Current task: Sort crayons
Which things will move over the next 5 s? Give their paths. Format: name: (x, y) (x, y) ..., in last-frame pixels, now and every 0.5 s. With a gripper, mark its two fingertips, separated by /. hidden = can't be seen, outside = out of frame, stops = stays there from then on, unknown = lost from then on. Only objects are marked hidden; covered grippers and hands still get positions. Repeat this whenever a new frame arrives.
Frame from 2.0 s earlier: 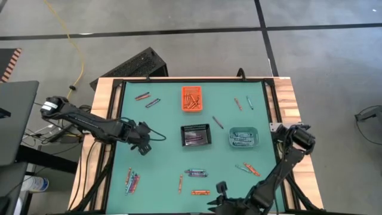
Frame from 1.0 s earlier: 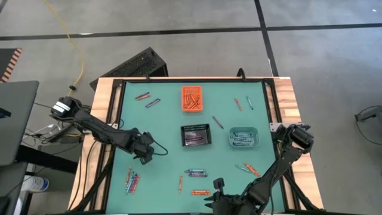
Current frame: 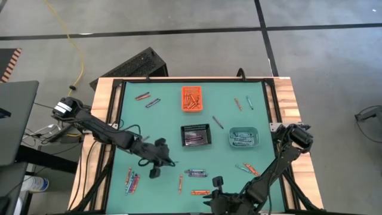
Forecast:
teal crayon: (172, 163) (200, 155) (230, 145) (245, 140) (245, 136) stops
robot's left gripper: (172, 163)/(172, 164) (201, 157)/(201, 158) (231, 152)/(231, 152) (244, 151)/(244, 152) (246, 139)/(246, 140) (241, 132)/(241, 135) (228, 124)/(228, 129) (177, 119)/(178, 125) (160, 152)/(159, 157) (174, 179)/(172, 184) (182, 190)/(178, 193)
robot's right gripper: (204, 202)/(204, 198) (204, 201)/(203, 197) (217, 209)/(217, 205) (238, 207)/(239, 203) (236, 203)/(236, 199) (232, 199)/(233, 195) (232, 198)/(232, 194) (229, 195)/(230, 191) (219, 190)/(220, 186) (214, 186)/(215, 182) (215, 186)/(215, 182)

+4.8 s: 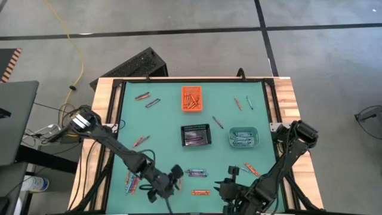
orange crayon: (180, 184) hidden hidden hidden hidden hidden hidden hidden (190, 100) stops
robot's left gripper: (179, 189)/(174, 193) (184, 188)/(180, 190) (184, 183)/(179, 184) (180, 181)/(178, 182) (178, 179)/(177, 179) (178, 148)/(178, 148) (180, 96)/(181, 96) (189, 96)/(190, 96) (187, 94)/(191, 96) (174, 91)/(178, 95) (162, 119)/(165, 125)
robot's right gripper: (214, 186)/(215, 182) (215, 186)/(215, 182) (216, 188)/(216, 184) (216, 188)/(216, 184) (216, 188)/(216, 184) (216, 189)/(217, 185) (216, 188)/(217, 184) (216, 186)/(217, 182) (216, 186)/(217, 182) (223, 183)/(224, 179) (249, 175)/(251, 172)

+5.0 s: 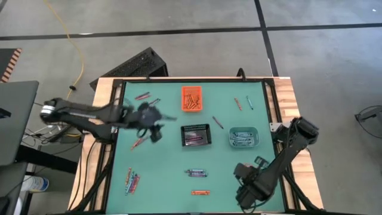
orange crayon: (253, 170) (253, 170) (253, 170) (253, 170) (253, 170) (253, 170) (251, 170) (250, 171) hidden hidden (193, 99)
robot's left gripper: (162, 119)/(165, 125) (163, 150)/(162, 157) stops
robot's right gripper: (249, 175)/(251, 172) (260, 164)/(262, 161) (258, 175)/(260, 173) (259, 176)/(261, 174) (261, 178)/(263, 174) (259, 177)/(262, 172) (258, 175)/(260, 172) (259, 173)/(259, 173) (239, 160)/(239, 159) (205, 119)/(205, 119) (194, 102)/(195, 102)

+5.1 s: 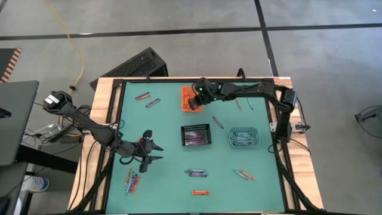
robot's left gripper: (164, 151)/(163, 157) (161, 150)/(161, 157) (153, 152)/(153, 158) (139, 176)/(140, 181) (137, 172)/(139, 177) (134, 170)/(136, 174) (135, 174)/(137, 179) (135, 177)/(136, 182) (138, 172)/(140, 177) (142, 162)/(143, 167) (137, 163)/(139, 168)
robot's right gripper: (193, 102)/(195, 101) (198, 106)/(200, 105) (200, 144)/(201, 141) (200, 170)/(202, 167) stops

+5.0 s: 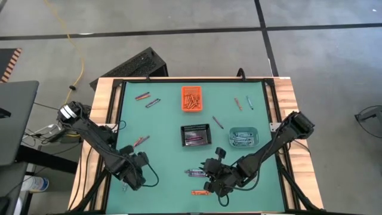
purple crayon: hidden hidden hidden hidden hidden hidden hidden hidden (160, 169) (189, 151) (191, 147)
robot's left gripper: (137, 163)/(139, 168) (135, 170)/(137, 175) (135, 171)/(137, 175) (136, 172)/(137, 177) (134, 172)/(135, 177) (136, 174)/(136, 174) (140, 176)/(140, 177) (141, 176)/(141, 176) (154, 170)/(154, 170) (190, 144)/(190, 144) (191, 136)/(192, 137)
robot's right gripper: (200, 167)/(201, 164) (201, 167)/(202, 164) (201, 167)/(203, 164) (201, 166)/(202, 163) (201, 166)/(202, 163) (201, 166)/(202, 163) (201, 166)/(202, 163) (201, 167)/(203, 164) (202, 168)/(203, 165) (203, 169)/(204, 166) (216, 163)/(218, 159)

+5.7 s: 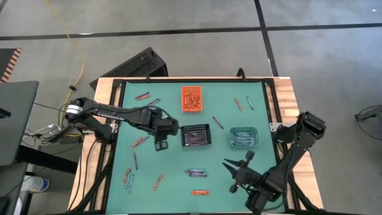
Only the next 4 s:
orange crayon: (137, 143) (137, 143) hidden hidden hidden hidden hidden (175, 122) (188, 108)
purple crayon: (142, 141) hidden hidden hidden hidden (145, 156) (154, 165) (164, 174) (168, 177)
robot's left gripper: (164, 129)/(165, 134) (143, 133)/(145, 138) (134, 140)/(137, 144) (133, 144)/(135, 148) (131, 144)/(133, 148) (132, 146)/(132, 147) (143, 143)/(144, 144) (163, 136)/(163, 137) (188, 109)/(188, 109)
robot's right gripper: (223, 162)/(225, 159) (217, 154)/(219, 151) (215, 149)/(217, 146) (215, 149)/(217, 146) (215, 149)/(216, 146) (215, 149)/(216, 147) (211, 161)/(212, 158) (211, 171)/(211, 167) (211, 166)/(212, 163)

